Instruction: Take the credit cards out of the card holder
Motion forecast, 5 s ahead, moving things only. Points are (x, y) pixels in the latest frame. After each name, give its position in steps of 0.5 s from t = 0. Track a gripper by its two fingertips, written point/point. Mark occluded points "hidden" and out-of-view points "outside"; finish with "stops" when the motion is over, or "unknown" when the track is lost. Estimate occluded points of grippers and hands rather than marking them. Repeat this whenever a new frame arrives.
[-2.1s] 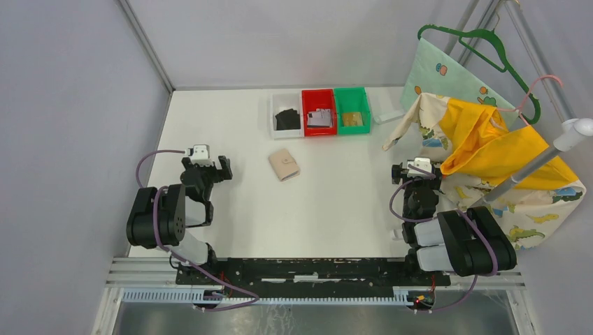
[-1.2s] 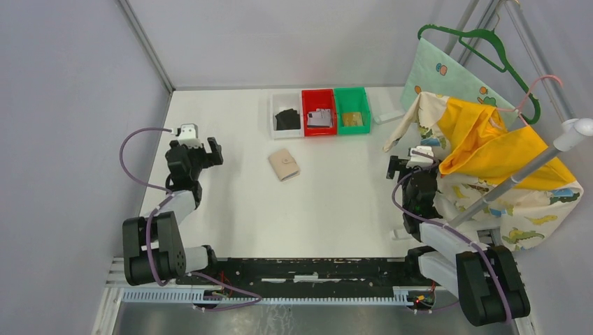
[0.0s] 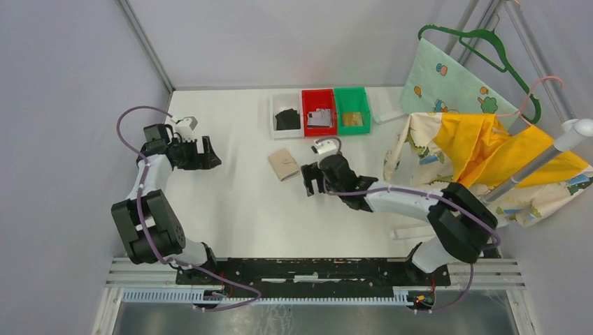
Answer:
tan card holder: (284, 164) (284, 164) (284, 164) (284, 164) (282, 172) (281, 181) (281, 183) (281, 183) (280, 183) (278, 183) (275, 179)
white bin with black cards: (286, 115) (286, 115) (286, 115) (286, 115) (279, 128) (273, 140) stops
red bin with silver cards: (319, 112) (319, 112) (319, 112) (319, 112) (311, 126) (306, 138) stops
green bin with gold cards: (352, 111) (352, 111) (352, 111) (352, 111) (346, 123) (342, 137) stops
robot's left gripper: (200, 162)/(220, 162) (214, 161)/(233, 164) (220, 162)/(239, 166) (221, 163)/(240, 167) (222, 162)/(241, 167) (224, 163)/(243, 168) (231, 161)/(248, 167) (232, 162)/(248, 167) (231, 162)/(247, 167) (230, 162)/(246, 167) (243, 164)/(256, 170)
robot's right gripper: (306, 181)/(329, 172) (313, 122)/(333, 118) (331, 121)/(346, 119) (334, 118)/(341, 117) (330, 132)/(335, 131) (323, 150)/(342, 148) (291, 181)/(312, 170) (280, 192)/(298, 178) (277, 194)/(292, 178) (280, 194)/(290, 181) (276, 189)/(288, 176)

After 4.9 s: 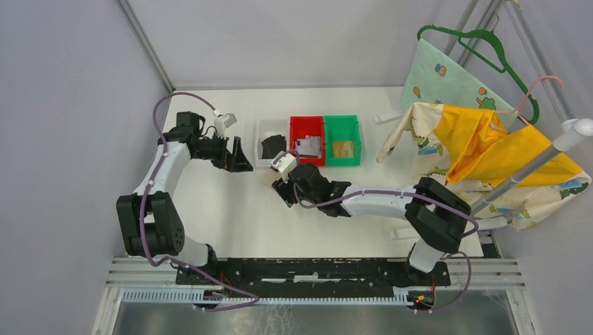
tan card holder: (277, 181) (269, 172) (267, 174) (265, 176) (268, 182) (269, 182) (269, 183) (270, 184) (266, 184) (264, 183) (263, 177)
robot's left gripper: (239, 163)/(253, 168) (251, 165)/(260, 170) (253, 168)/(260, 172) (255, 171)/(256, 172) (257, 177)/(258, 179) (259, 177)/(259, 179) (259, 175)/(260, 180) (261, 164)/(265, 176) (263, 167)/(266, 177) (261, 174)/(262, 181) (261, 170)/(262, 173)
robot's right gripper: (280, 192)/(292, 179) (271, 185)/(283, 172) (264, 183)/(277, 170) (257, 176)/(276, 156) (275, 191)/(284, 171) (272, 199)/(277, 183) (272, 192)/(273, 190) (275, 194)/(276, 191) (272, 189)/(273, 185) (273, 189)/(274, 184) (272, 189)/(278, 168)

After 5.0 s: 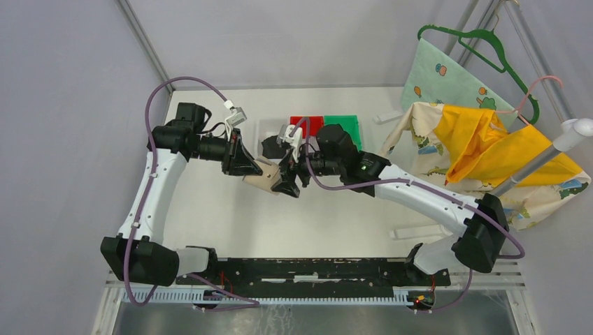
tan card holder: (263, 177) (265, 162) (266, 164) (265, 166) (264, 163) (264, 162) (265, 169) (267, 180) stops
robot's left gripper: (261, 169)/(262, 172) (259, 156)/(262, 157) (261, 158)/(264, 159) (261, 160)/(264, 161) (261, 158)/(263, 159) (261, 158)/(263, 158) (260, 162)/(262, 163) (260, 173)/(262, 174) stops
robot's right gripper: (273, 187)/(280, 165) (278, 178)/(289, 157) (267, 176)/(274, 161) (267, 167)/(272, 158) (269, 163)/(270, 162) (270, 157)/(270, 157) (273, 152)/(273, 152) (292, 137)/(302, 128) (287, 185)/(299, 156) (274, 181)/(283, 152) (272, 168)/(275, 158)

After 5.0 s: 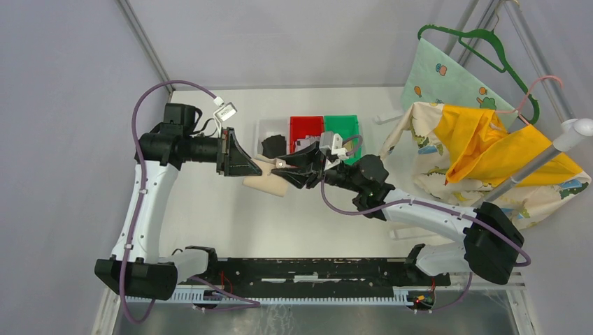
tan card holder: (267, 178) (268, 181) (271, 187) (272, 186) (272, 172) (272, 176) (265, 191) (265, 191) (265, 187) (265, 181) (265, 177)
robot's left gripper: (262, 170)/(262, 172) (260, 175)/(260, 178) (259, 176)/(260, 194) (256, 177)/(260, 194) (259, 175)/(260, 176) (252, 168)/(260, 185) (249, 165)/(256, 188) (260, 181)/(260, 184) (261, 175)/(261, 175) stops
robot's right gripper: (273, 168)/(275, 158) (274, 162)/(274, 162) (272, 164)/(272, 164) (263, 168)/(263, 168) (260, 162)/(260, 162) (261, 164)/(261, 164) (260, 168)/(260, 168) (258, 168)/(258, 168) (275, 174)/(281, 145) (290, 196)/(293, 169) (284, 193)/(284, 179)

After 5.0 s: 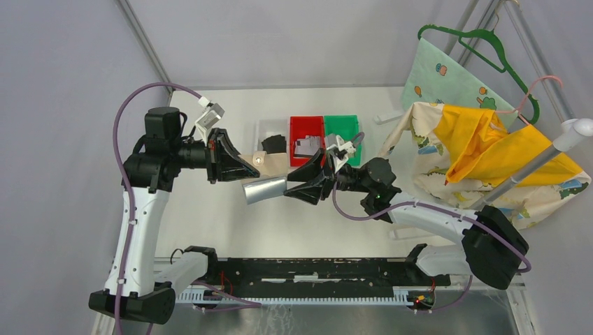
tan card holder: (265, 177) (266, 174) (267, 171) (269, 172) (268, 170) (267, 169) (268, 165) (266, 163) (264, 159) (267, 157) (272, 159)
robot's left gripper: (260, 173)/(260, 173) (260, 174)/(260, 174) (262, 169)/(260, 181) (259, 172)/(258, 193) (259, 174)/(259, 177) (262, 168)/(262, 168) (263, 164)/(263, 164) (262, 163)/(262, 163) (260, 156)/(260, 156) (260, 154)/(260, 154) (260, 151)/(263, 164)
robot's right gripper: (284, 192)/(284, 178) (277, 186)/(276, 179) (273, 178)/(273, 178) (280, 172)/(280, 172) (273, 176)/(273, 176) (278, 186)/(273, 173) (285, 192)/(282, 182) (284, 190)/(283, 184) (278, 184)/(277, 180) (270, 169)/(271, 165) (273, 164)/(271, 161)

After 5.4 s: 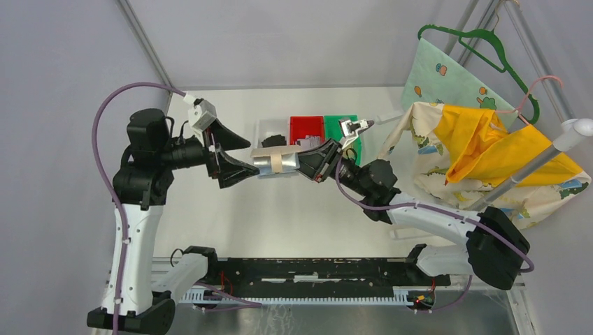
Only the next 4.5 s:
tan card holder: (276, 161) (271, 175) (262, 179) (259, 168) (262, 162) (265, 161) (267, 162) (267, 164) stops
robot's left gripper: (251, 144)/(259, 168) (246, 159)/(255, 191) (243, 156)/(254, 185) (244, 152)/(252, 165) (257, 156)/(257, 156) (260, 158)/(260, 158) (261, 159)/(261, 159) (261, 164)/(261, 164) (260, 160)/(262, 171) (259, 169)/(259, 174)
robot's right gripper: (284, 158)/(284, 157) (278, 169)/(280, 169) (269, 174)/(270, 174) (268, 172)/(269, 172) (269, 172)/(270, 170) (273, 180)/(272, 174) (278, 179)/(280, 165) (269, 168)/(270, 152) (267, 166)/(267, 166) (267, 165)/(267, 165)

